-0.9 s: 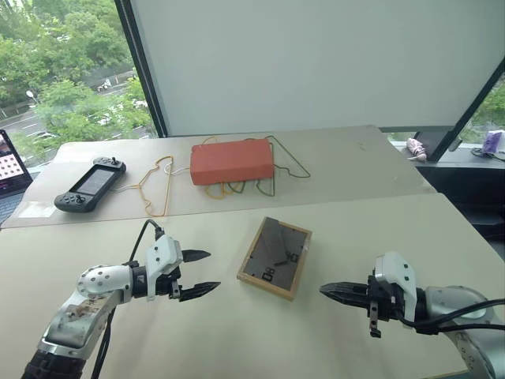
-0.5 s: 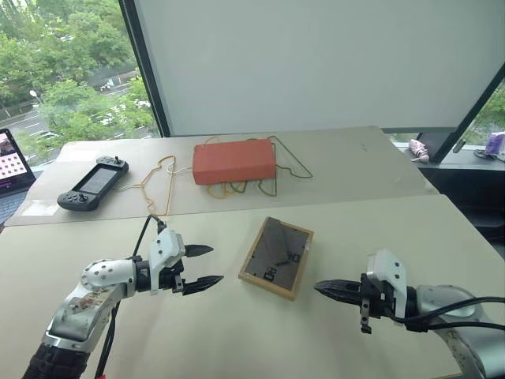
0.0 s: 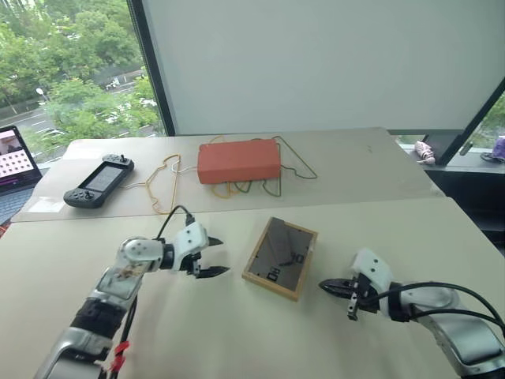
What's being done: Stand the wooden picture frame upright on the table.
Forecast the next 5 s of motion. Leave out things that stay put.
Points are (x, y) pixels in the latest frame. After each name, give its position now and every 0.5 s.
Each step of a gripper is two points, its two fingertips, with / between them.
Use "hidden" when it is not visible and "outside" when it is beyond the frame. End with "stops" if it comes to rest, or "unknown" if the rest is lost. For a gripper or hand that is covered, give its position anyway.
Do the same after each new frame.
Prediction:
wooden picture frame: (276, 258) (276, 258) (255, 264) (237, 271) (237, 276) (243, 276) (244, 276) (244, 276) (229, 275) (230, 276) (235, 270)
left gripper: (223, 242)/(230, 268) (252, 242)/(252, 246) (226, 265)/(226, 268) (205, 283)/(205, 286) (200, 290)/(201, 292) (192, 290)/(193, 292) (190, 273)/(190, 275) (215, 265)/(211, 294) (221, 268)/(213, 298) (219, 285)/(215, 302) (224, 278)/(219, 294)
right gripper: (319, 283)/(319, 286) (304, 265)/(304, 267) (284, 266)/(284, 269) (266, 270)/(266, 272) (269, 274)/(269, 277) (288, 281)/(288, 283) (287, 291)/(287, 293) (280, 283)/(280, 286) (257, 292)/(257, 295) (259, 295)/(259, 298) (301, 248)/(301, 250)

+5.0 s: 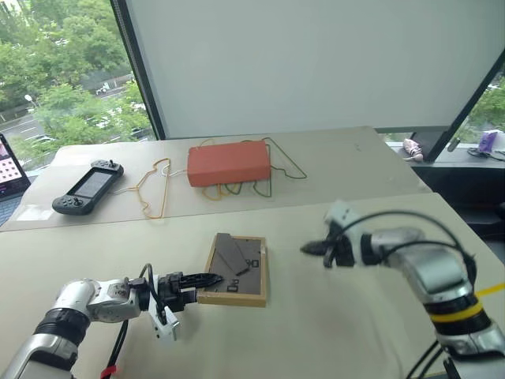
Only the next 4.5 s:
wooden picture frame: (235, 270) (239, 270) (239, 270) (242, 273) (241, 273) (238, 272) (241, 265) (245, 250) (258, 201) (258, 233)
left gripper: (224, 278)/(219, 294) (228, 278)/(223, 294) (228, 279)/(223, 294) (231, 281)/(226, 296) (229, 281)/(225, 297) (228, 280)/(223, 295) (230, 272)/(226, 291) (221, 247)/(225, 283) (203, 243)/(222, 279) (206, 243)/(226, 280)
right gripper: (301, 248)/(301, 250) (230, 238)/(231, 241) (207, 254)/(208, 255) (234, 259)/(235, 262) (292, 259)/(293, 291) (256, 260)/(257, 291) (252, 268)/(256, 284) (258, 252)/(258, 267) (274, 198)/(266, 207) (273, 220)/(267, 229)

